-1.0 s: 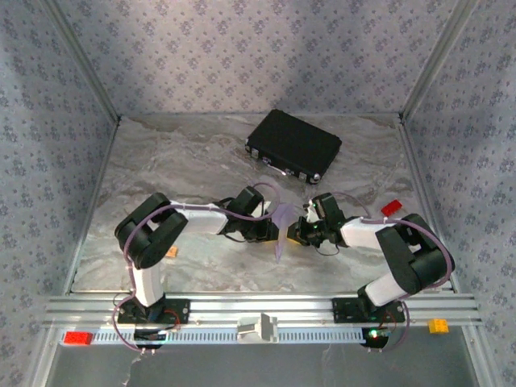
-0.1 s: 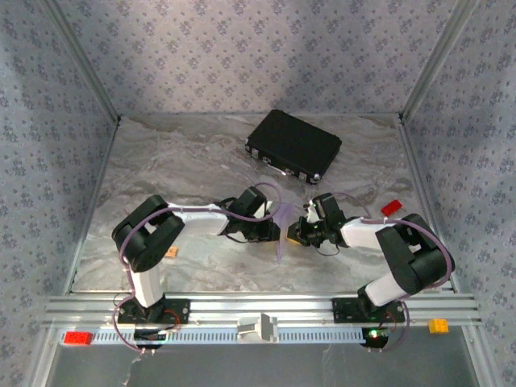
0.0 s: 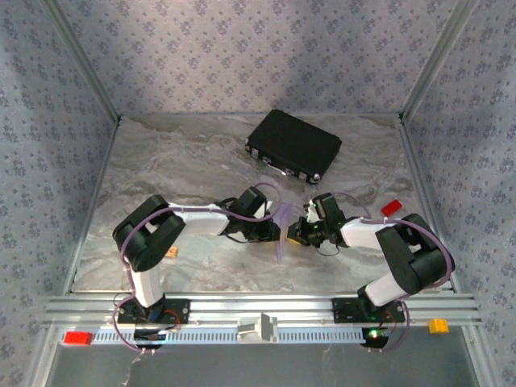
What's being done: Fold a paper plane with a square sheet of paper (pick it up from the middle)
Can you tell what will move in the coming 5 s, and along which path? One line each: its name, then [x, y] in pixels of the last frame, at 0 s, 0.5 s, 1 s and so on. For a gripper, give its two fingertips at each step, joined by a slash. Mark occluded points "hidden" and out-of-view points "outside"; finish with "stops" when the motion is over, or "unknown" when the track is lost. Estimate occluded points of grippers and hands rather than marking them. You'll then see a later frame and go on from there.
purple paper plane: [283, 226] [282, 226] [273, 214] [265, 220] [259, 225] [261, 225] [263, 225] stops
robot's left gripper: [275, 239]/[279, 239] [278, 239]/[278, 239] [269, 229]/[269, 229] [257, 236]/[257, 236] [257, 239]/[257, 239] stops
robot's right gripper: [287, 236]/[288, 237] [286, 236]/[288, 237] [289, 228]/[292, 230] [279, 225]/[283, 227] [269, 219]/[274, 223] [266, 220]/[271, 224] [270, 225]/[274, 228] stops

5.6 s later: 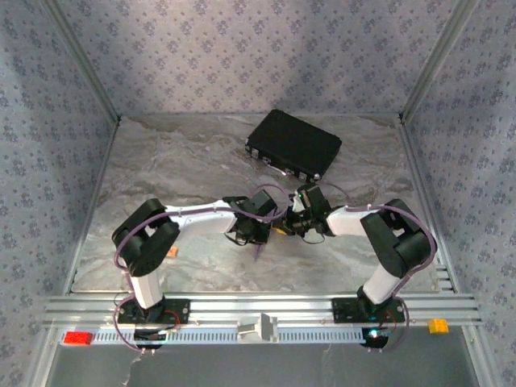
purple paper plane: [265, 225] [251, 220] stops
robot's left gripper: [260, 240]/[260, 240] [251, 231]/[251, 231] [242, 233]/[242, 233] [240, 235]/[243, 235] [241, 235]/[247, 235] [242, 233]/[250, 233] [242, 233]/[251, 232] [239, 219]/[252, 218] [151, 203]/[179, 194] [137, 195]/[165, 189] [138, 196]/[165, 190]
robot's right gripper: [271, 226]/[273, 227] [278, 218]/[282, 221] [280, 220]/[284, 223] [280, 221]/[284, 224] [279, 221]/[284, 224] [280, 221]/[284, 224] [286, 216]/[291, 219] [305, 205]/[315, 210] [351, 195]/[376, 200] [347, 187]/[374, 190] [345, 185]/[373, 188]

